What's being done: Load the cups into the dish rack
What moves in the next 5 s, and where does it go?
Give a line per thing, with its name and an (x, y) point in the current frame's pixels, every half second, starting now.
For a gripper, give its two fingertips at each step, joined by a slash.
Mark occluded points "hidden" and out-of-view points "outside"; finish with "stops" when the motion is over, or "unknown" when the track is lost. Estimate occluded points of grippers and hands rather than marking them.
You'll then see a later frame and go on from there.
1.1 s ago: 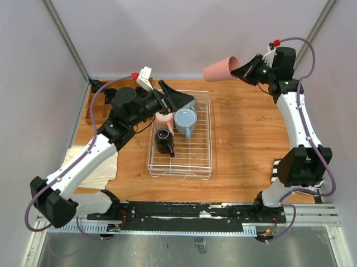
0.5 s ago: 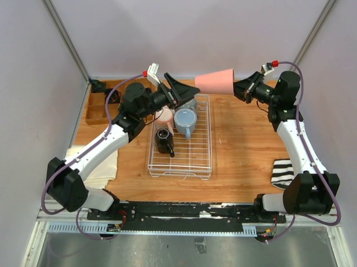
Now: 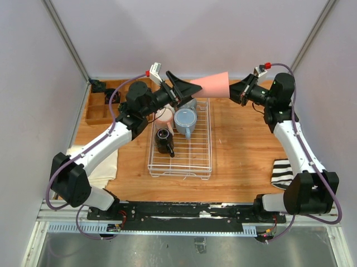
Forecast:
pink tumbler: (212, 86) (208, 88) (207, 91) (201, 100) (196, 117) (190, 133) (185, 140) (181, 143) (182, 145) stops
robot's left gripper: (196, 95)/(201, 87) (196, 95)/(201, 86) (197, 95)/(199, 88) (187, 100)/(194, 96) (185, 118)/(199, 119) (179, 126)/(193, 130) (178, 134)/(192, 139) (175, 138)/(189, 143) (178, 138)/(191, 145) (176, 138)/(191, 145) (177, 133)/(196, 141)
robot's right gripper: (219, 90)/(219, 90) (214, 93)/(214, 94) (212, 95)/(212, 96) (221, 99)/(224, 109) (233, 104)/(243, 112) (233, 108)/(243, 116) (233, 110)/(243, 118) stops

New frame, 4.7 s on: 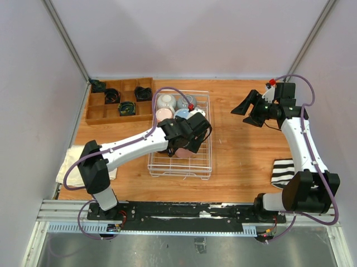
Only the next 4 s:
robot's left gripper: (176, 137)/(193, 145) (179, 122)/(200, 130) (133, 109)/(156, 107) (110, 123)/(131, 122) (104, 135)/(122, 131) (110, 134)/(128, 132) (107, 131)/(125, 128) stops
robot's right gripper: (232, 112)/(243, 120) (232, 114)/(243, 122) (228, 118)/(243, 124) (226, 124)/(243, 127) (226, 130)/(243, 131) (225, 133)/(243, 133) (234, 136)/(253, 133) (239, 142)/(258, 139) (244, 133)/(264, 132)

